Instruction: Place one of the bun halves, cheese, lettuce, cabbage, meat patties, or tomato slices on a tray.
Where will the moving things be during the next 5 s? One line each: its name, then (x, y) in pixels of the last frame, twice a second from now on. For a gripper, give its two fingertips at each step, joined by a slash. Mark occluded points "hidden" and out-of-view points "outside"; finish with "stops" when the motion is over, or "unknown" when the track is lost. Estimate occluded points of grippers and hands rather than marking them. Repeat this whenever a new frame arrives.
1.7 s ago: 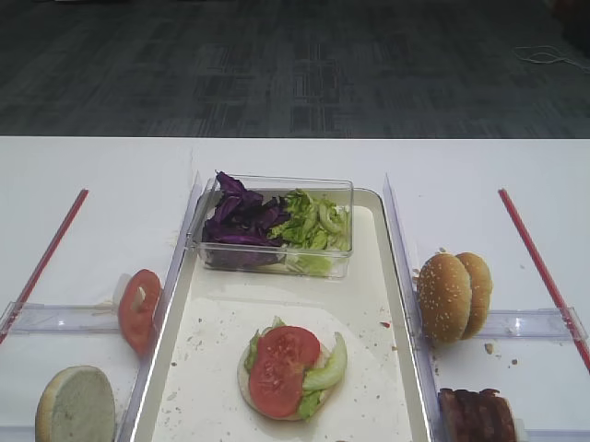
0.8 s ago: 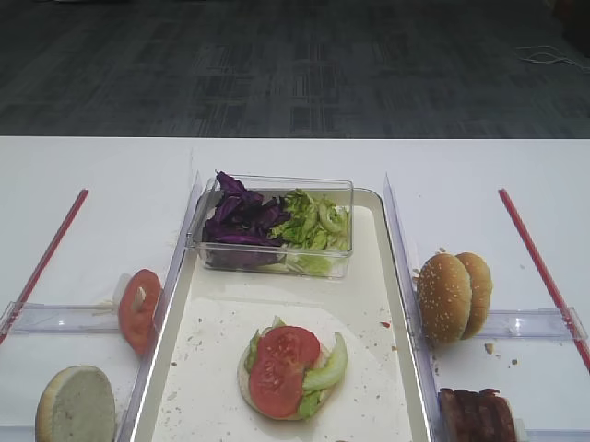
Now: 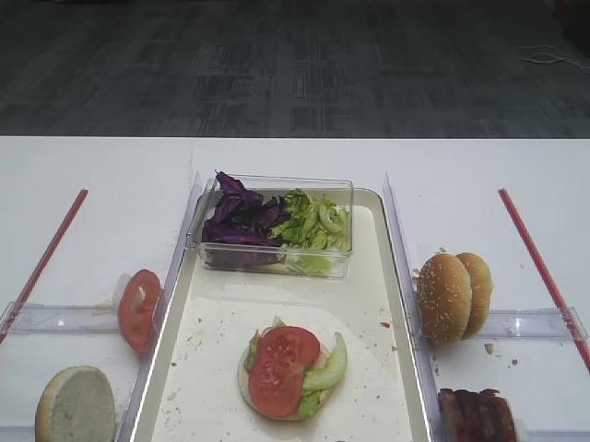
robot's left gripper: outside outside outside outside outside/(43, 211) (28, 199)/(78, 201) (92, 185)/(137, 187) (217, 196)/(259, 207) (225, 202)/(263, 214) (228, 232)/(259, 243) (231, 241)/(247, 247)

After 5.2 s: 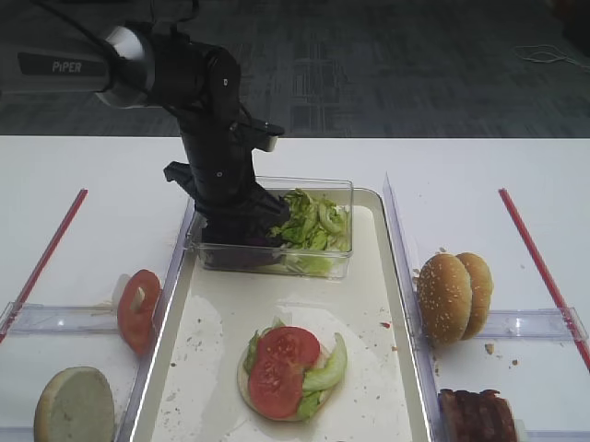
purple cabbage piece: (242, 236) (239, 199) (236, 163) (221, 176) (214, 164) (159, 235) (146, 278) (223, 323) (273, 350) (286, 357) (278, 362)
robot's left gripper: (234, 241)/(241, 244) (237, 231)/(239, 232) (232, 159)/(235, 160) (217, 173)/(219, 174) (209, 158)/(211, 158) (154, 226)/(156, 227) (137, 268)/(140, 269) (246, 323)/(249, 326) (289, 330)/(291, 333) (286, 353)/(288, 355) (286, 353)/(289, 356)

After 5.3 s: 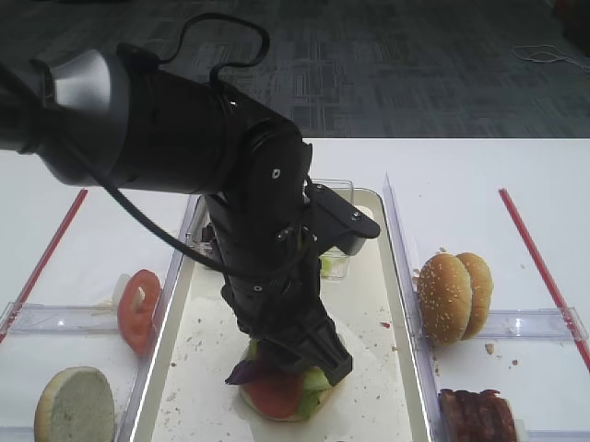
robot's left gripper: (274, 340)/(302, 371) (268, 324)/(312, 372) (270, 230)/(324, 277) (211, 192)/(265, 226) (15, 143)/(79, 152) outside/(21, 146) outside outside outside outside outside

